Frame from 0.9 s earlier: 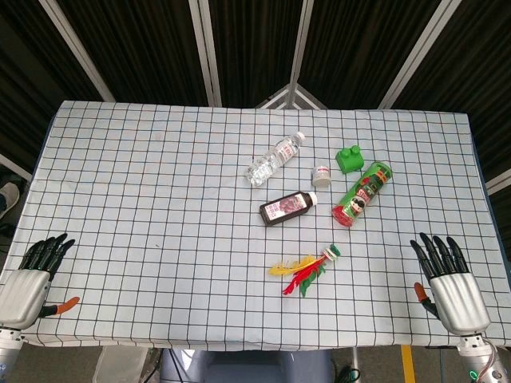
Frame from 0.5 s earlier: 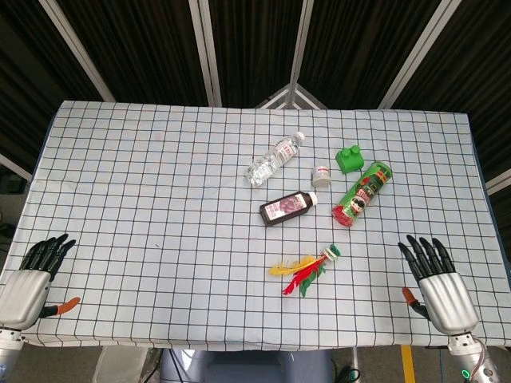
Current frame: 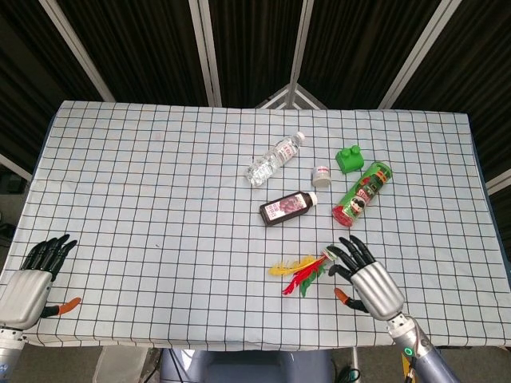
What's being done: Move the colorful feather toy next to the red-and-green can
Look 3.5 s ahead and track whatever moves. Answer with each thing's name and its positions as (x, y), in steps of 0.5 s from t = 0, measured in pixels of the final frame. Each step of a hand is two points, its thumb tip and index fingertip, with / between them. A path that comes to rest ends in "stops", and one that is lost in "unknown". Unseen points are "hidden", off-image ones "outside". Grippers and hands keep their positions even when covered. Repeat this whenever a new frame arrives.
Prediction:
colorful feather toy: (306, 268) (306, 268) (306, 268) (306, 268) (305, 269) (311, 263) (334, 249) (347, 238)
right robot hand: (335, 289)/(330, 274) (302, 296)/(296, 283) (291, 297)/(285, 284) (287, 298)/(282, 286) (285, 292)/(282, 292) (300, 275)/(298, 274) (343, 251)/(339, 244) (378, 246)/(375, 216)

